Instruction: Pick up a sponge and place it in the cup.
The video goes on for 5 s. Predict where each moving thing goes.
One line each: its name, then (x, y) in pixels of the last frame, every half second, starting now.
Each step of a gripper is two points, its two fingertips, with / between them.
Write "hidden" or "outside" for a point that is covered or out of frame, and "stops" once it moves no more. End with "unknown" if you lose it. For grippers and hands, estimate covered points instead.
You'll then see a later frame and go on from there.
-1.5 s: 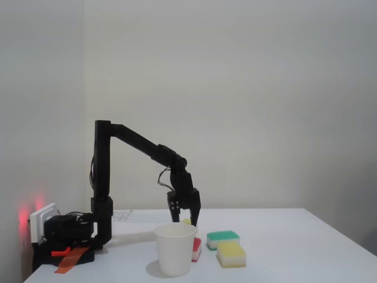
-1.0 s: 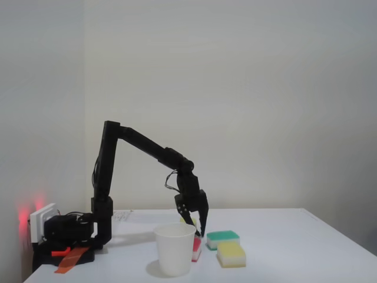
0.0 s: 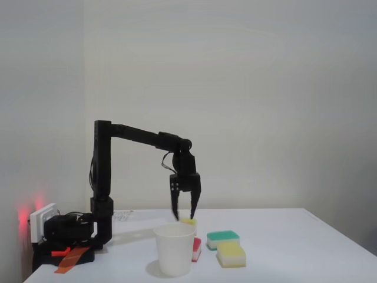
yellow and white sponge: (188, 226) (190, 224) (192, 223) (193, 220) (198, 212) (207, 195) (216, 180) (198, 180) (177, 191) (172, 198) hidden
black robot gripper: (178, 220)/(191, 219) (173, 221)/(195, 221) (169, 222)/(198, 223) (174, 221)/(199, 226) (190, 214)/(203, 216) (202, 197)/(213, 199) (209, 182)/(222, 186) (187, 182)/(203, 190) (166, 192)/(180, 200) (160, 200)/(175, 208) (152, 208)/(174, 209)

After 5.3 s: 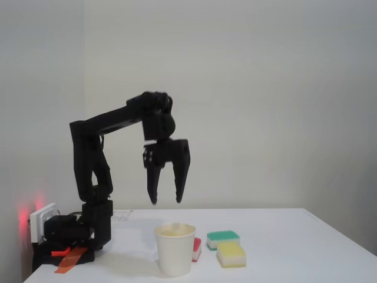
black robot gripper: (154, 204)/(178, 203) (190, 183)/(194, 185) (169, 199)/(173, 201) (164, 223)/(168, 223) (159, 230)/(163, 230) (154, 236)/(159, 236) (150, 243)/(154, 243) (150, 242)/(155, 242) stops

